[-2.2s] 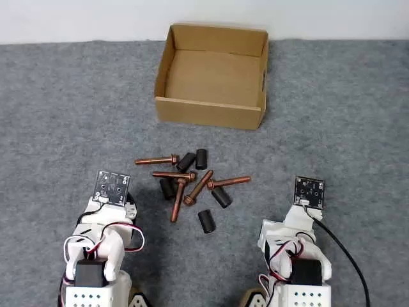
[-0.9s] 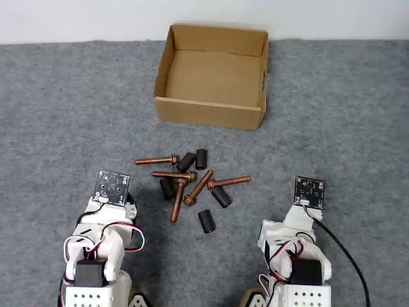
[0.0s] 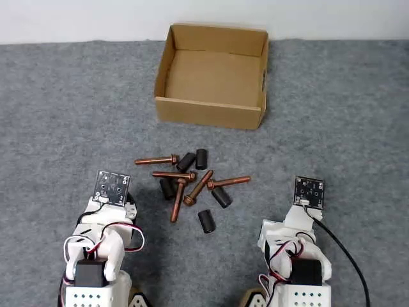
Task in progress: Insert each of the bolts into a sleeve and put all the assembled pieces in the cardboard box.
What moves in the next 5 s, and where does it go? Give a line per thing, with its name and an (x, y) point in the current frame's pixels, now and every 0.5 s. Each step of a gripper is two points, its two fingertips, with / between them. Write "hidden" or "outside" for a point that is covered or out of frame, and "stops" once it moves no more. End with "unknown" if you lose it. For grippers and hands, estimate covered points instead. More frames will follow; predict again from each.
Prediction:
black sleeve: (221, 197) (221, 197) (221, 197) (221, 197) (221, 197) hidden hidden (219, 201) (231, 196) (263, 194) (293, 200)
right gripper: (281, 225)/(286, 226) (281, 225)/(286, 226) (276, 221)/(281, 222) (267, 215)/(272, 214) (257, 208)/(263, 206) (232, 203)/(244, 196) (216, 202)/(232, 192) (212, 202)/(226, 194) (224, 195)/(237, 189) (257, 190)/(270, 188) (298, 200)/(313, 203)

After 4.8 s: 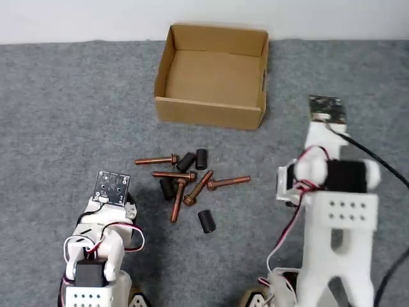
black sleeve: (293, 200) hidden hidden hidden hidden hidden hidden hidden hidden hidden (308, 210)
black sleeve: (167, 188) (167, 188) (167, 188) (167, 188) hidden hidden (167, 188) (165, 189) (157, 189) hidden hidden
left gripper: (121, 195)/(126, 196) (121, 197)/(126, 198) (118, 188)/(122, 189) (132, 188)/(137, 189) (174, 180)/(189, 182) (173, 184)/(190, 185) (172, 186)/(190, 188) (169, 187)/(186, 188) (168, 187)/(178, 189) (159, 183)/(167, 185) (149, 175)/(158, 177)
right gripper: (288, 192)/(302, 194) (314, 213)/(329, 217) (313, 210)/(328, 214) (310, 210)/(325, 215) (310, 210)/(325, 215) (310, 211)/(324, 215) (309, 211)/(324, 216) (309, 211)/(324, 216) (309, 211)/(324, 216) (309, 210)/(324, 213) (298, 207)/(314, 209)

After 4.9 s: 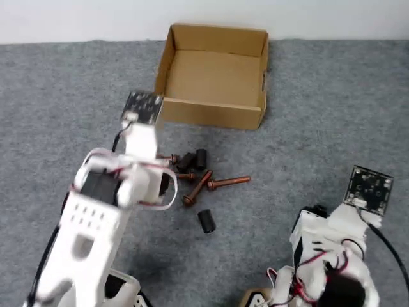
black sleeve: (318, 212) (266, 203) (220, 203) (201, 209) (203, 207) (205, 205) (205, 204) (202, 208) (216, 197) (241, 180) hidden
copper bolt: hidden hidden (159, 163) (183, 176) (185, 177) (187, 178) (190, 185) (197, 200) (216, 189) (241, 172) (245, 135)
left gripper: (151, 178)/(159, 180) (141, 162)/(152, 164) (149, 159)/(163, 161) (171, 170)/(185, 173) (174, 171)/(187, 174) (176, 172)/(189, 175) (179, 180)/(192, 185) (184, 192)/(208, 207) (165, 183)/(176, 191) (122, 183)/(127, 185) (112, 185)/(117, 186)
right gripper: (308, 209)/(325, 211) (256, 203)/(273, 200) (212, 204)/(228, 197) (192, 210)/(207, 201) (193, 208)/(209, 198) (194, 206)/(210, 195) (195, 207)/(209, 193) (195, 210)/(207, 194) (209, 197)/(225, 185) (231, 177)/(249, 173) (235, 139)/(252, 138)

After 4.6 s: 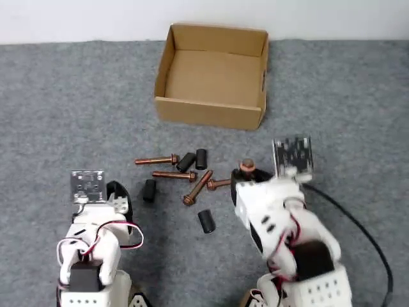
black sleeve: (246, 177) hidden hidden hidden hidden hidden hidden hidden hidden (242, 106) (242, 106)
copper bolt: (247, 169) (245, 126) (243, 84) hidden hidden hidden hidden hidden hidden (242, 98) (242, 98)
right gripper: (236, 173)/(254, 171) (235, 131)/(252, 129) (235, 88)/(250, 88) (235, 88)/(250, 86) (234, 90)/(251, 88) (219, 112)/(237, 109) (207, 131)/(225, 129) (196, 148)/(213, 146) (193, 155)/(210, 152) (192, 159)/(208, 155) (195, 155)/(208, 153)

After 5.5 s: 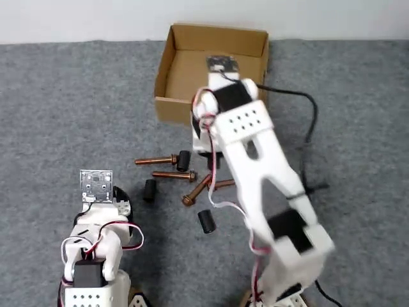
black sleeve: (213, 161) (254, 194) hidden hidden (289, 207) (290, 207) (290, 207) (290, 207) (289, 206) (285, 206) (281, 205)
left gripper: (114, 188)/(118, 189) (114, 188)/(118, 189) (116, 185)/(120, 187) (112, 177)/(116, 178) (115, 167)/(121, 170) (131, 156)/(137, 164) (148, 149)/(153, 161) (162, 152)/(164, 163) (160, 160)/(162, 167) (148, 170)/(153, 177) (137, 180)/(143, 187)
right gripper: (206, 156)/(220, 155) (247, 187)/(261, 190) (271, 200)/(286, 204) (279, 204)/(293, 205) (283, 204)/(297, 205) (284, 204)/(298, 206) (284, 204)/(298, 206) (284, 204)/(298, 206) (283, 204)/(297, 205) (278, 203)/(293, 203) (273, 202)/(289, 201)

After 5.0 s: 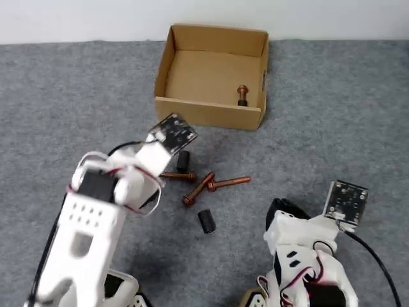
black sleeve: (281, 205) (262, 207) (237, 209) (213, 205) (205, 203) (206, 200) (205, 200) (202, 197) (197, 202) (217, 186) (245, 176)
copper bolt: hidden (143, 171) (143, 173) (166, 179) (178, 182) (180, 182) (181, 188) (186, 194) (193, 198) (212, 182) (245, 168)
left gripper: (137, 180)/(143, 187) (139, 171)/(149, 173) (132, 168)/(148, 169) (149, 175)/(166, 175) (160, 177)/(176, 177) (164, 177)/(180, 177) (167, 183)/(183, 185) (176, 194)/(193, 194) (183, 199)/(208, 210) (153, 193)/(183, 201) (131, 189)/(136, 191)
right gripper: (273, 202)/(289, 201) (253, 204)/(268, 202) (228, 207)/(243, 201) (202, 207)/(217, 194) (194, 203)/(208, 189) (193, 201)/(208, 187) (192, 201)/(205, 186) (192, 208)/(199, 186) (195, 210)/(196, 188) (204, 189)/(218, 172) (235, 171)/(254, 166)

